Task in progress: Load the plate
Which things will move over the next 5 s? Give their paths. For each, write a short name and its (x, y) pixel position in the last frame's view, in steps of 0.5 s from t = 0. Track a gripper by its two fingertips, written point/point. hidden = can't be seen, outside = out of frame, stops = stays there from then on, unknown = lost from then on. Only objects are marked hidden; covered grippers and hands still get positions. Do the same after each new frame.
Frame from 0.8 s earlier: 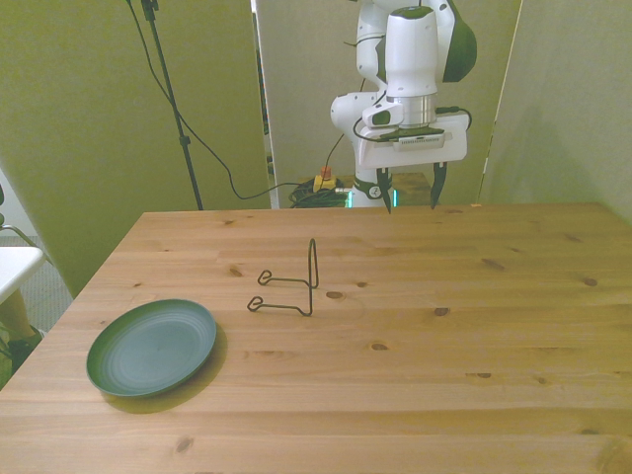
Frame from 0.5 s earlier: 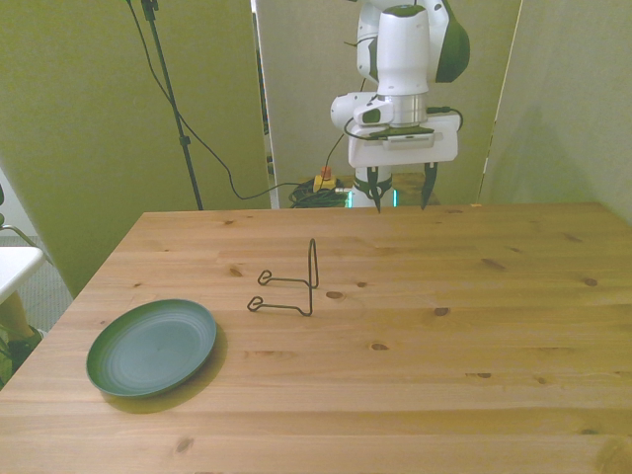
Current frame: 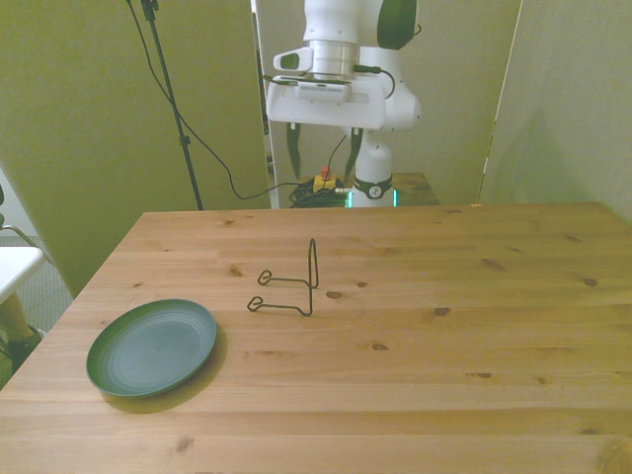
green plate: (152, 348) (152, 348) (152, 348) (152, 348) (152, 348) (152, 348) (152, 348) (152, 348) (146, 345) (140, 343) (141, 324)
robot gripper: (297, 179)/(346, 181) (241, 216)/(292, 225) (205, 247)/(259, 262) (198, 271)/(251, 289) (184, 297)/(234, 320) (164, 326)/(213, 351) (167, 339)/(214, 362) (166, 342)/(208, 362) (174, 347)/(200, 360) (182, 353)/(191, 357) (187, 325)/(193, 328)

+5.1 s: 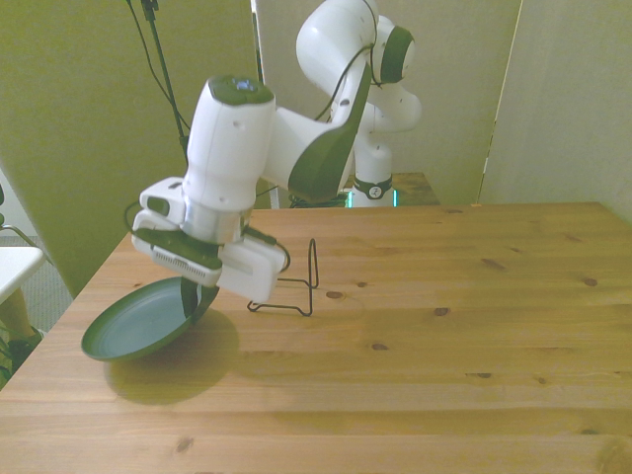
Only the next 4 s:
green plate: (142, 319) (183, 269) (226, 258) (237, 243) (264, 234) (287, 241) (294, 246) (298, 247) (301, 249)
robot gripper: (188, 318)/(194, 321) (231, 248)/(236, 252) (267, 226)/(272, 229) (275, 210)/(280, 212) (295, 193)/(301, 194) (313, 197)/(319, 196) (319, 203)/(325, 202) stops

